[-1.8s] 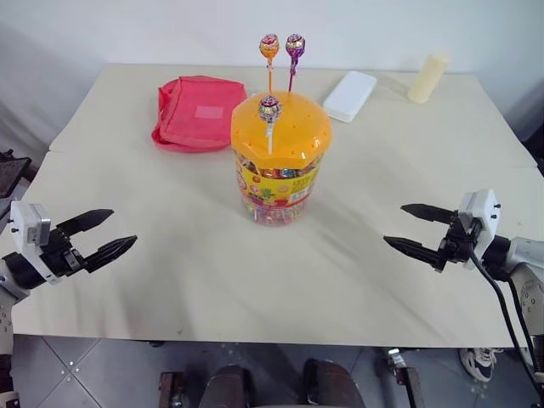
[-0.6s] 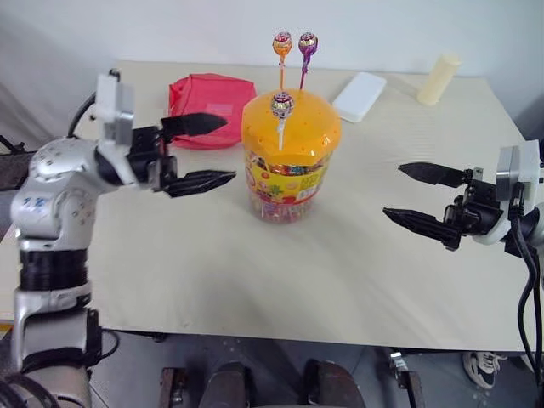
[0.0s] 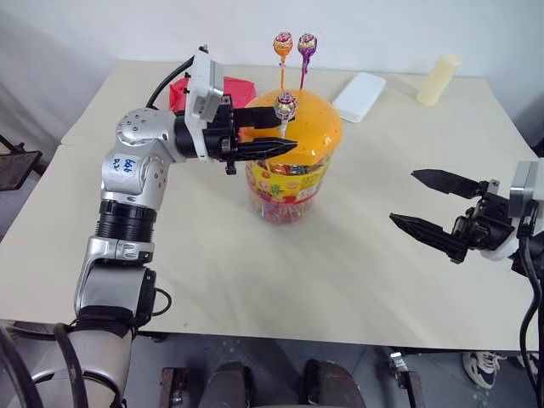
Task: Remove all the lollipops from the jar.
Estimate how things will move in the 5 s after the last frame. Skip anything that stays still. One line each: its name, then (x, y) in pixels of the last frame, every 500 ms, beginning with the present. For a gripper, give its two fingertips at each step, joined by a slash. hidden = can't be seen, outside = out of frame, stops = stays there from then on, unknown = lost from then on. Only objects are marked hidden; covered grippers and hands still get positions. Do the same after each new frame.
white-stick lollipop: (285, 115) (250, 62) (182, 93) (102, 209) (90, 240) hidden hidden hidden hidden hidden hidden
left gripper: (292, 116)/(298, 144) (260, 72)/(265, 86) (190, 107)/(194, 112) (106, 215)/(109, 217) (71, 202)/(104, 218) (158, 86)/(194, 114) (233, 47)/(261, 73) (270, 60)/(278, 67) (275, 68)/(279, 72) (263, 58)/(278, 75) (272, 59)/(283, 71)
right gripper: (411, 173)/(389, 215) (410, 163)/(389, 206) (403, 158)/(386, 202) (392, 159)/(380, 202) (393, 154)/(383, 199) (422, 123)/(405, 165) (458, 109)/(432, 147) (483, 115)/(451, 151) (489, 117)/(455, 154) stops

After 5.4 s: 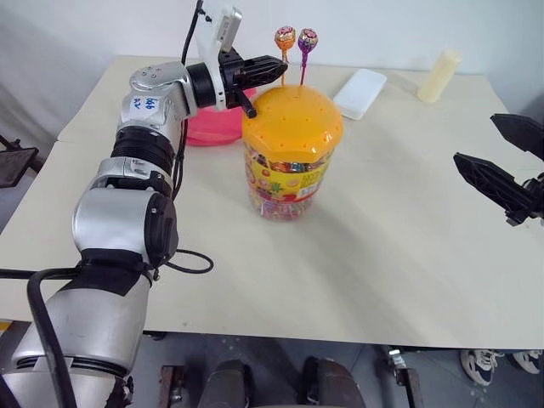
orange lollipop: (285, 48) (239, 57) (181, 67) (143, 175) (132, 212) (130, 202) (131, 197) hidden hidden hidden hidden
purple lollipop: (306, 50) (302, 50) (297, 50) (301, 52) (304, 52) (304, 52) (309, 51) (308, 51) (307, 43) (310, 30) (268, 47)
left gripper: (284, 62)/(288, 65) (239, 69)/(243, 73) (184, 78)/(187, 82) (145, 184)/(148, 187) (115, 221)/(134, 228) (106, 186)/(141, 197) (177, 85)/(209, 107) (265, 43)/(291, 71) (300, 42)/(319, 61) (312, 28)/(320, 35) (274, 42)/(278, 45)
right gripper: (490, 117)/(453, 156) (481, 119)/(448, 159) (467, 119)/(441, 161) (429, 120)/(413, 159) (414, 118)/(401, 156) (420, 116)/(405, 155) (436, 119)/(417, 158) (459, 128)/(432, 166) (474, 130)/(443, 169) (483, 127)/(449, 165) (471, 128)/(443, 167)

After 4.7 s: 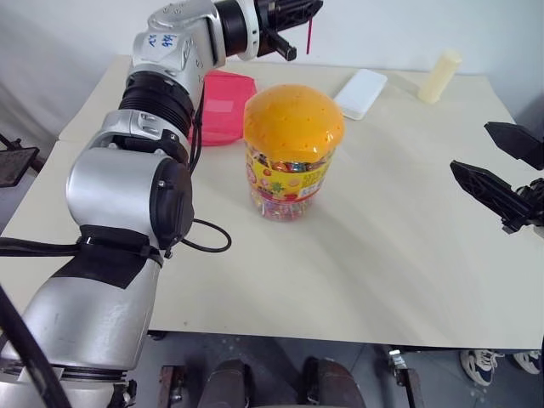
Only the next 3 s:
purple lollipop: (312, 7) (238, 73) (165, 139) (161, 213) (161, 240) stops
left gripper: (319, 0)/(323, 3) (244, 69)/(248, 73) (169, 139)/(173, 142) (165, 212)/(169, 215) (138, 230)/(165, 242) (154, 199)/(181, 224) (159, 184)/(184, 216)
right gripper: (484, 126)/(450, 163) (462, 129)/(438, 170) (440, 133)/(425, 176) (433, 133)/(418, 175) (427, 131)/(413, 172) (411, 153)/(402, 193) (395, 188)/(394, 228)

